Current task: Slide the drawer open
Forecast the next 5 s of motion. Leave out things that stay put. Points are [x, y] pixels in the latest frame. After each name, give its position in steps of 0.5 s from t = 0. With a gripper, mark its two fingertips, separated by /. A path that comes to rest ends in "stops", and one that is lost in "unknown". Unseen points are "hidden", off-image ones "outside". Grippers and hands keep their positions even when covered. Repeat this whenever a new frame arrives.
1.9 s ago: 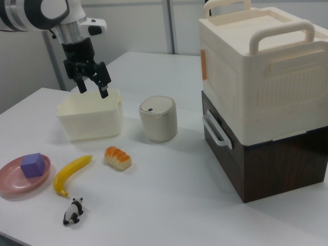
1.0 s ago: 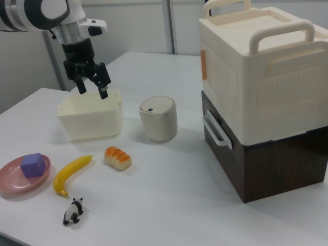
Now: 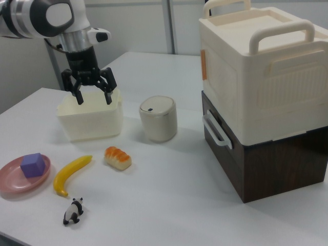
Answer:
gripper: [111, 105]/[85, 106] [134, 108]/[106, 112] [165, 117]/[139, 127] [187, 120]/[163, 133] [197, 122]/[173, 135] [198, 123]/[174, 136] [199, 124]/[176, 138] [209, 125]/[187, 140] [216, 127]/[198, 141] [218, 130]/[206, 140] [215, 132]/[212, 135]

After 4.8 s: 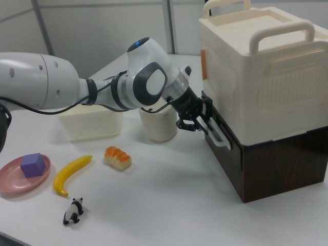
wooden drawer with white handle: [239, 132] [238, 132] [237, 132] [229, 134] [218, 136] [211, 138] [208, 138] stops
gripper: [215, 132]/[212, 135] [215, 133]/[212, 135] [215, 133]/[212, 135] [208, 134]/[204, 136] [193, 137]/[190, 139] [183, 139]/[180, 141] [169, 128]/[145, 139] [142, 114]/[116, 120] [127, 109]/[103, 110] [125, 107]/[103, 105] [126, 107]/[104, 105]

